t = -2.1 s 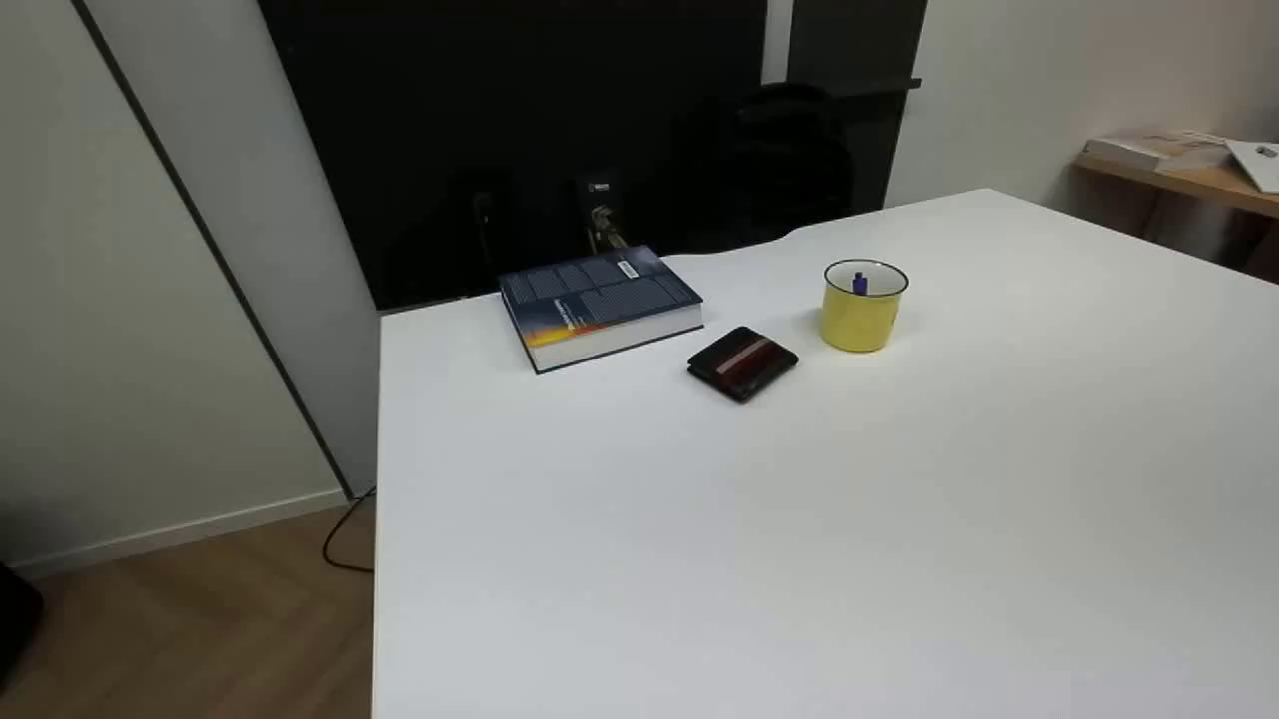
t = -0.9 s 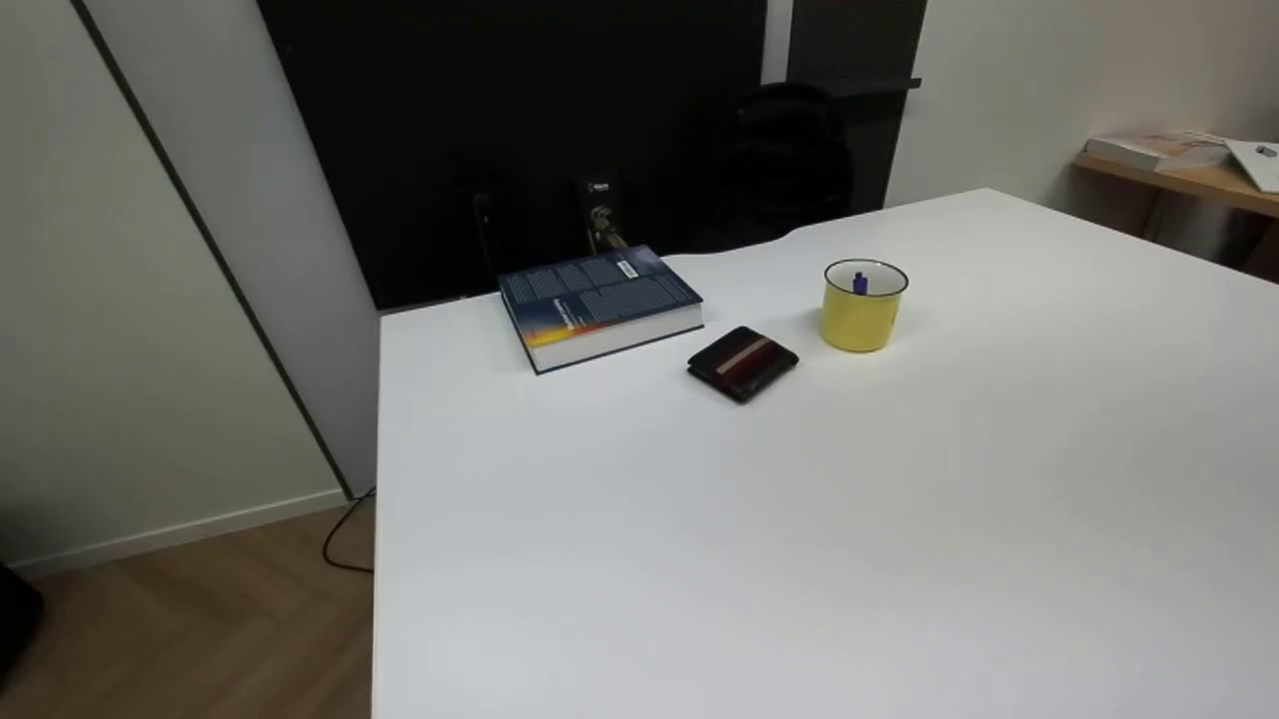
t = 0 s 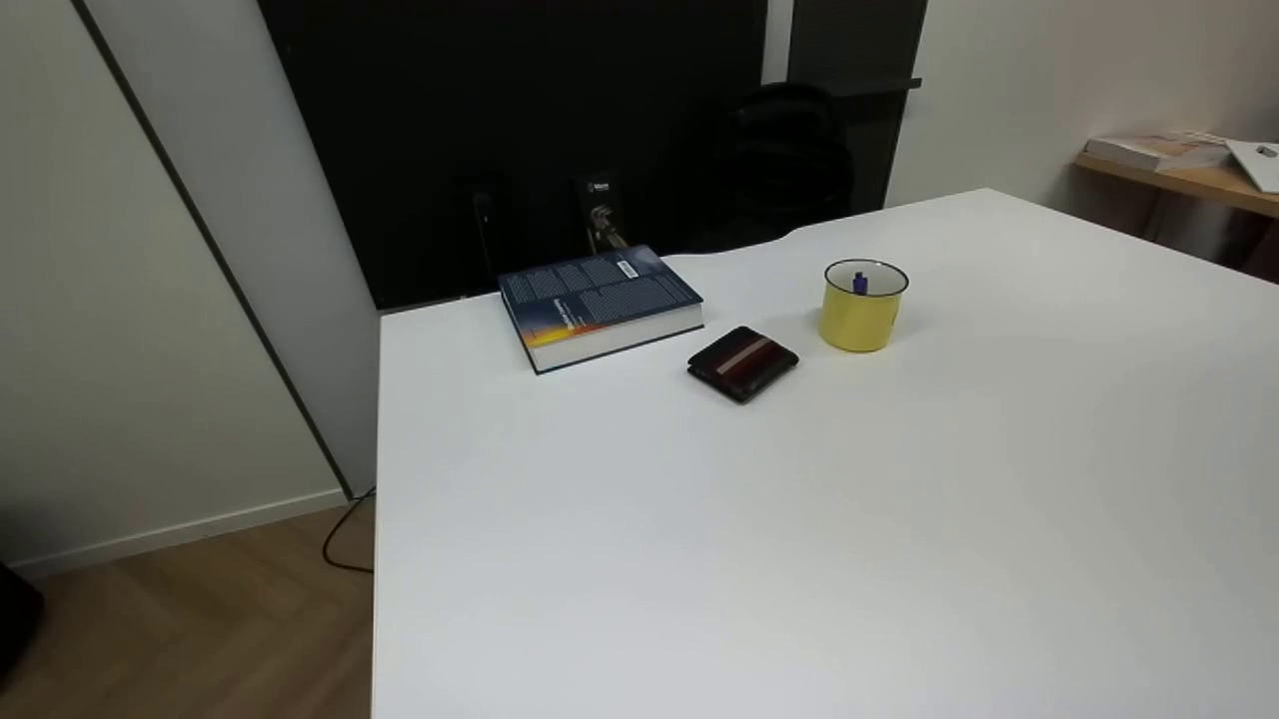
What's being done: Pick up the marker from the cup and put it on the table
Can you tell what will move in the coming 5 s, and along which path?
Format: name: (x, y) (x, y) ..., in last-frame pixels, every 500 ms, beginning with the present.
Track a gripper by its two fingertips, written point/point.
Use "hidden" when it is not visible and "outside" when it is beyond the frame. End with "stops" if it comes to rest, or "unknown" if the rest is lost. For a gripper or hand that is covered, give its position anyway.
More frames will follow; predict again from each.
gripper: outside outside/(1017, 12) outside/(1021, 15) (1058, 55)/(969, 89) (964, 110)/(890, 145) (946, 157)/(875, 195) (939, 188)/(870, 227) (919, 197)/(848, 233) (930, 209)/(856, 245) (938, 226)/(862, 261) (937, 227)/(861, 262)

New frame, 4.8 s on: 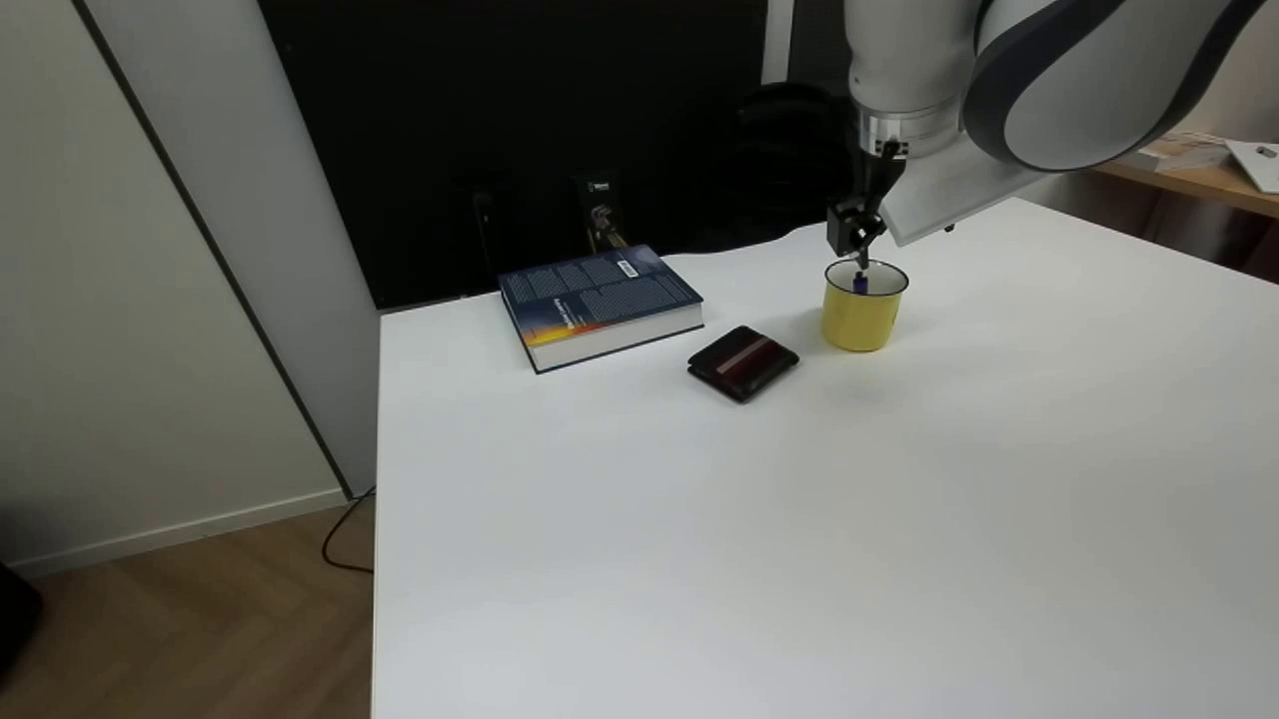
white marker with blue cap: (857, 304) (857, 304) (857, 304) (857, 304) (857, 304) hidden hidden hidden hidden (886, 268) (865, 243)
yellow mug: (863, 306) (863, 306) (863, 306) (863, 306) (863, 306) (863, 306) (863, 306) (896, 304) (907, 301) (903, 296) (895, 290)
gripper: (937, 226)/(861, 261) (934, 232)/(859, 268) (928, 246)/(852, 279) (925, 253)/(848, 283) (920, 256)/(844, 285) (917, 253)/(841, 280) (898, 269)/(859, 284) (897, 273)/(884, 279) (901, 266)/(887, 271) (875, 238)/(862, 245) (857, 199)/(845, 207)

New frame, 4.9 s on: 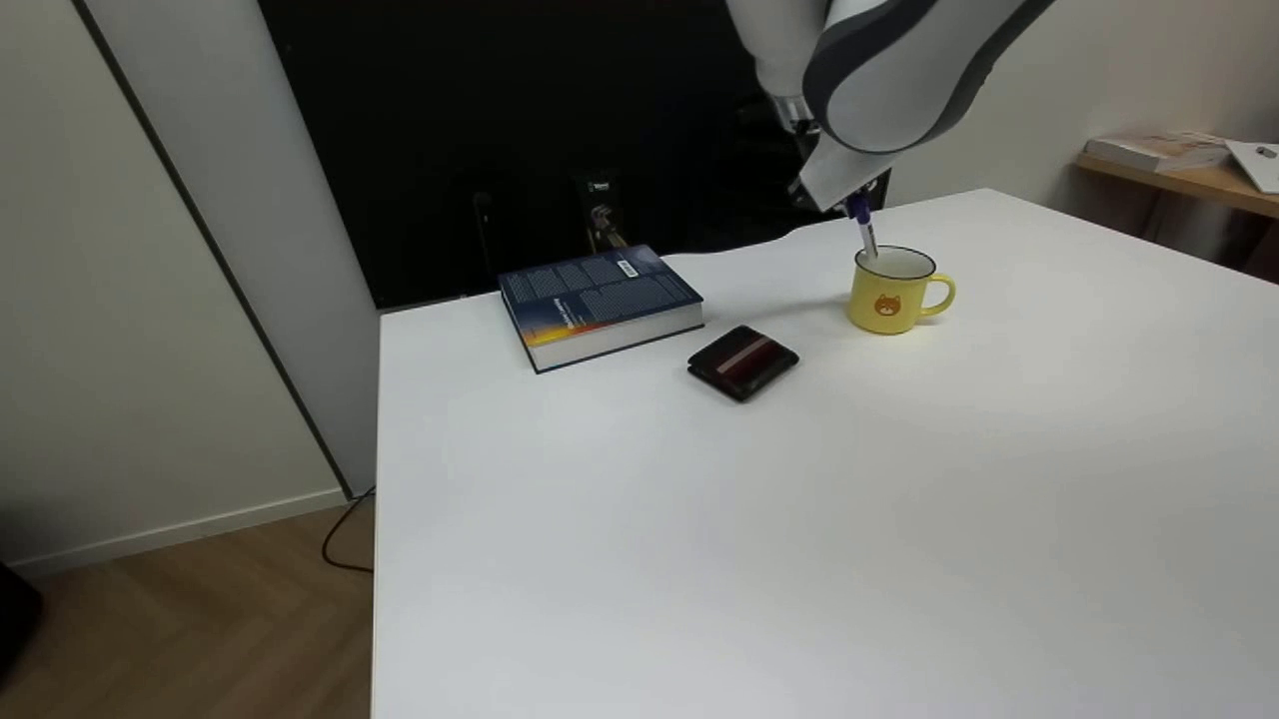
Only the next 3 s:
white marker with blue cap: (869, 242) (833, 252) (805, 272) (828, 352) (851, 431) (853, 442) (855, 452)
gripper: (860, 205)/(848, 213) (838, 176)/(826, 184) (791, 250)/(780, 257) (765, 327)/(755, 331) (805, 381)/(796, 384) (818, 384)/(801, 392) (823, 323)/(776, 343)

